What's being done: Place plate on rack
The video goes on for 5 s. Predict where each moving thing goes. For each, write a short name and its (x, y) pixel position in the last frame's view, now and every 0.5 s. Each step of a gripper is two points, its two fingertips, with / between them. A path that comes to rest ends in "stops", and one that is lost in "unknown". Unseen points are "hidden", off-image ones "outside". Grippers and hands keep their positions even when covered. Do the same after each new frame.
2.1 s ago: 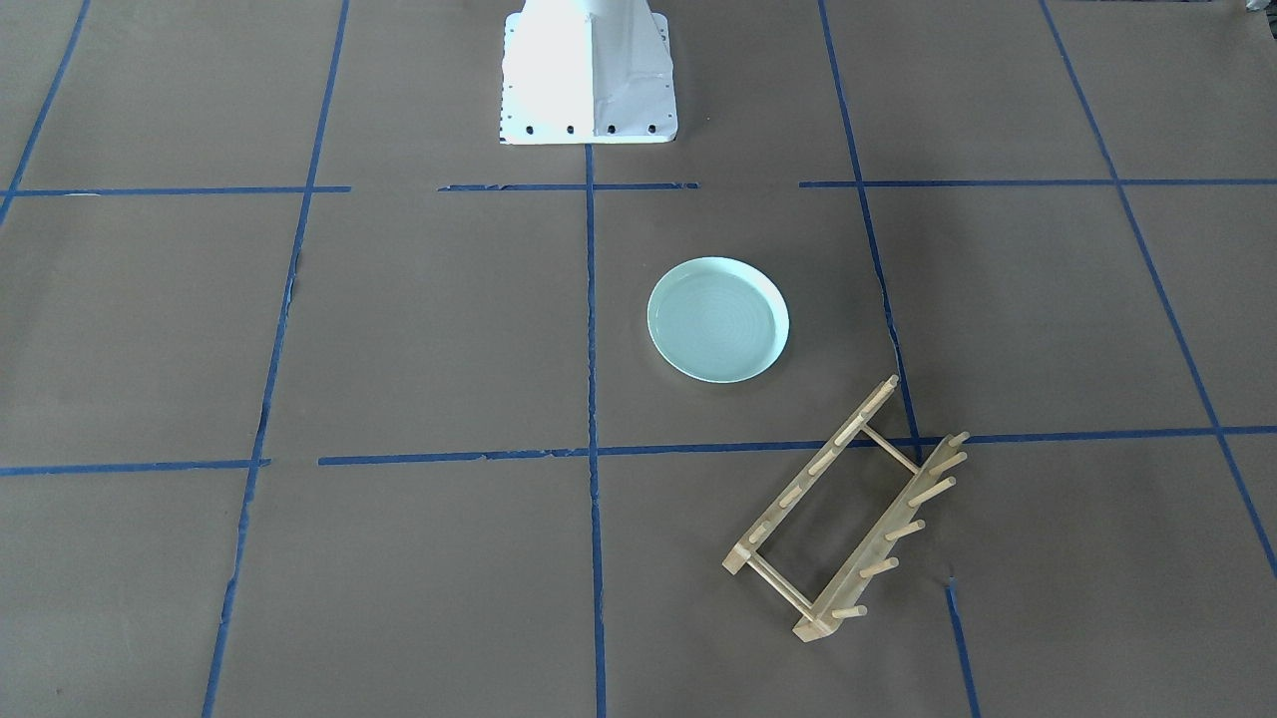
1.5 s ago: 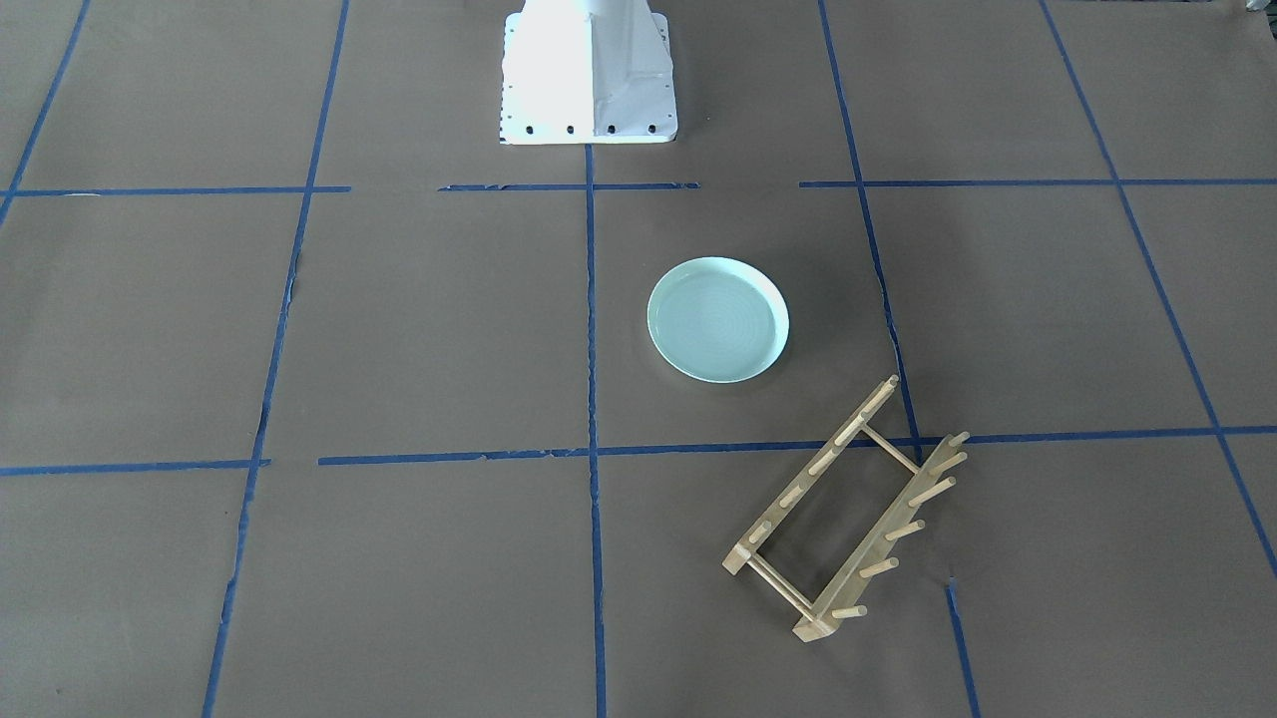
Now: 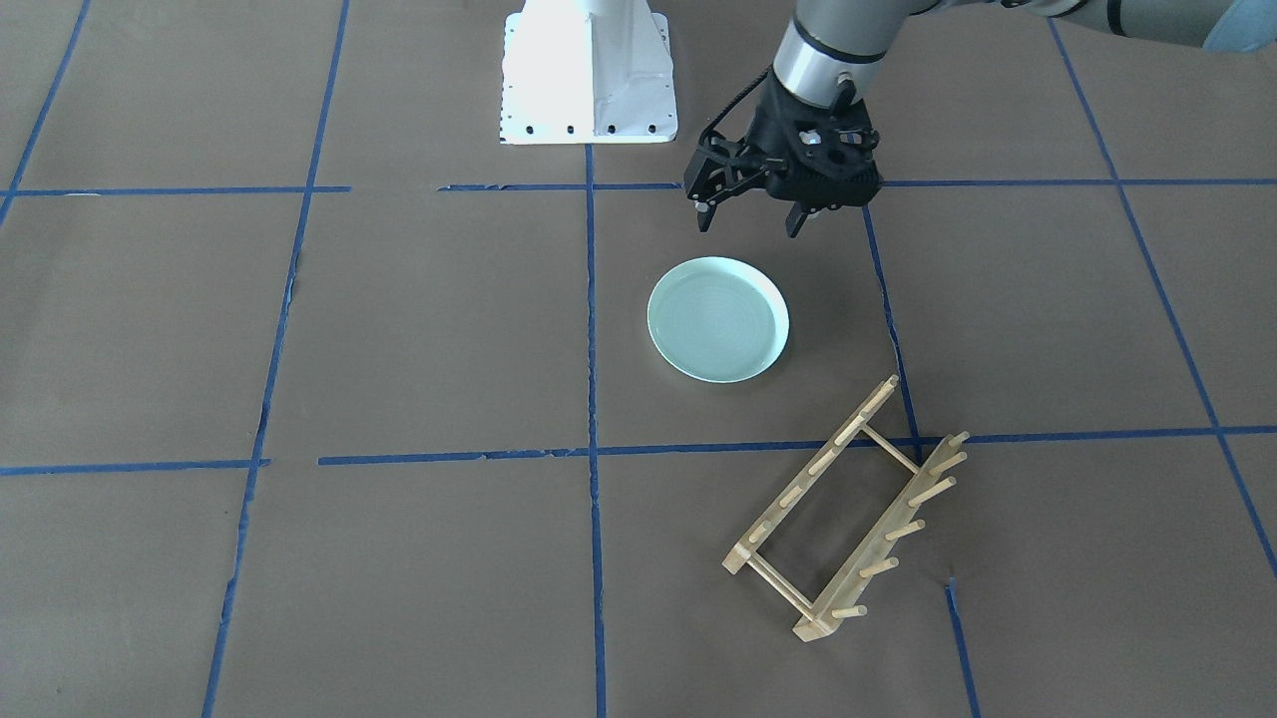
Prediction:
light green plate: (718, 319) (718, 319) (718, 319) (718, 319) (718, 319) (717, 316) (713, 303) (718, 284) (749, 250) (731, 218) (776, 256)
robot's left gripper: (788, 234)/(708, 228) (723, 272)/(649, 272) (696, 305)/(628, 307) (684, 313)/(619, 314) (678, 318)/(622, 319) (665, 322)/(635, 322) (648, 317)/(644, 317) (656, 269)/(653, 269) (688, 214)/(686, 214) (672, 154)/(670, 152) (779, 211)/(778, 209)

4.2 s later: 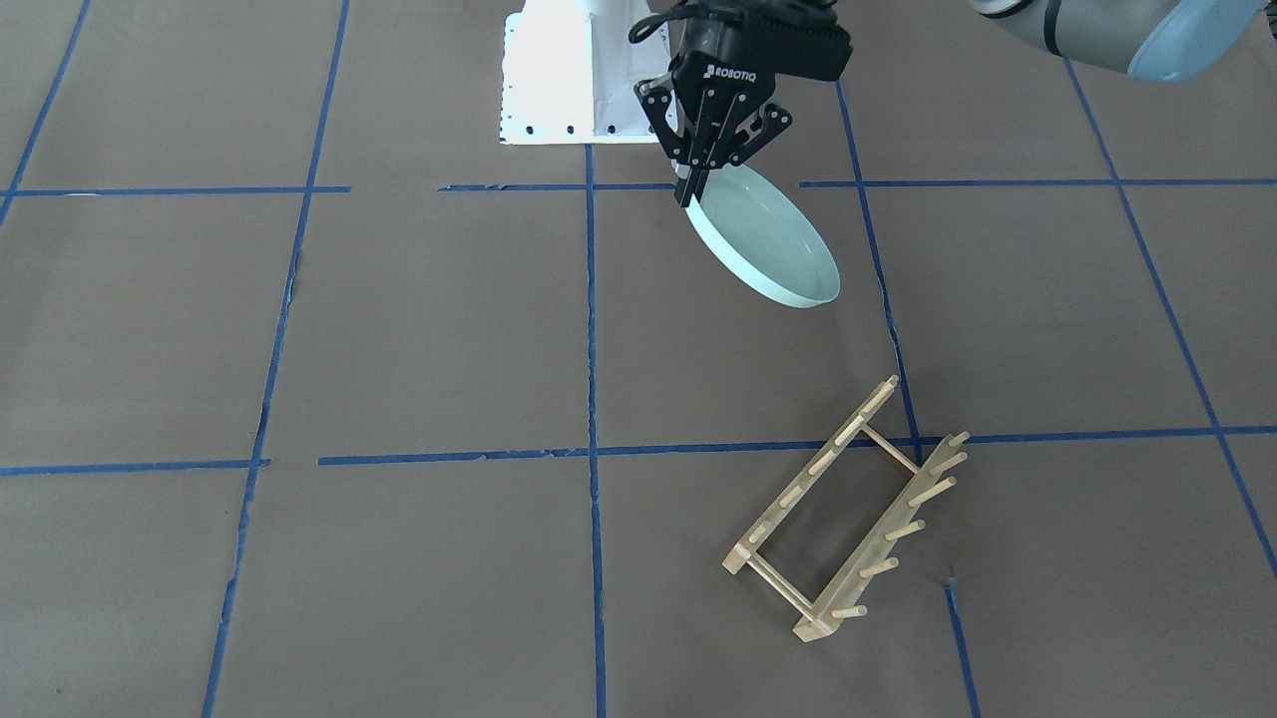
light green plate: (762, 235) (750, 234) (796, 276) (856, 415) (895, 513) (889, 530) (878, 535) (867, 541) (854, 546) (840, 549) (828, 552)
robot's left gripper: (680, 184)/(677, 183) (707, 159)/(705, 157) (828, 263)/(827, 261) (901, 413)/(901, 412) (919, 485)/(919, 485) (888, 500)/(888, 500) (872, 502)/(872, 502) (875, 518)/(875, 518) (868, 529)/(868, 529) (853, 526)/(852, 527) (865, 514)/(855, 514)

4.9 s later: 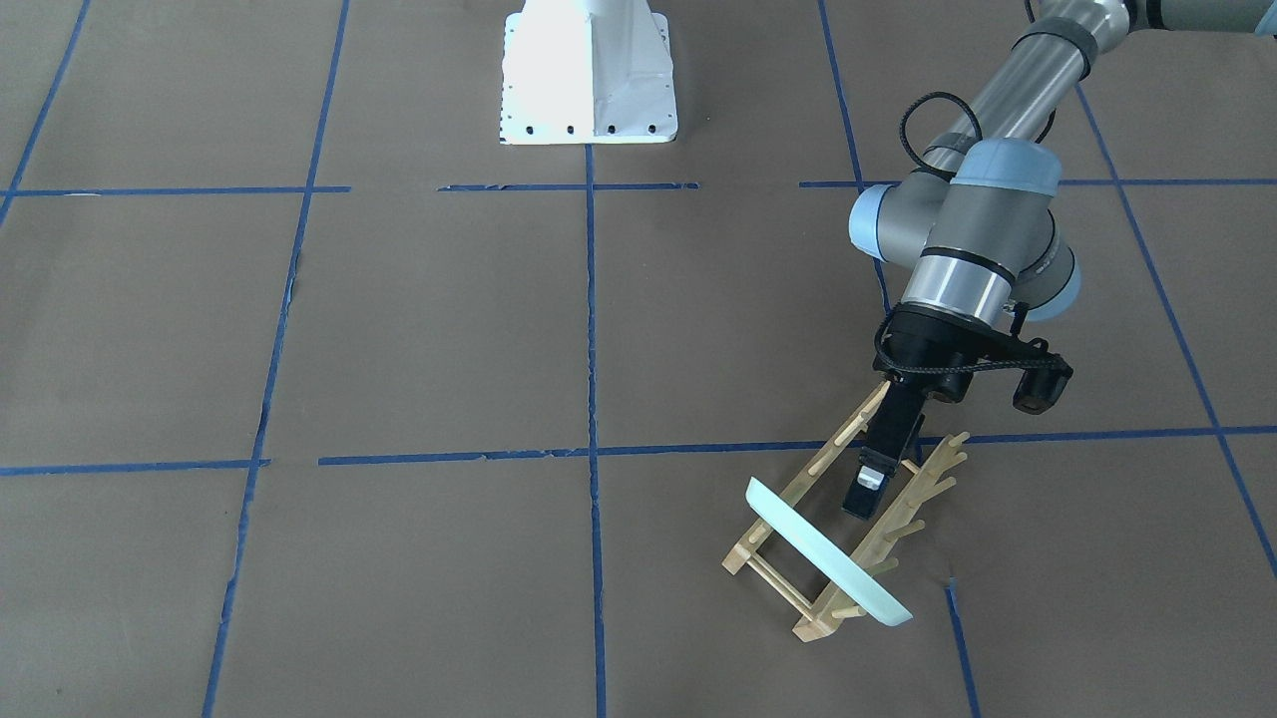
robot's left gripper: (861, 516)/(854, 518) (898, 497)/(860, 486) (1009, 458)/(946, 440) (1153, 420)/(1067, 398) (1260, 386)/(1170, 369) outside outside outside stops

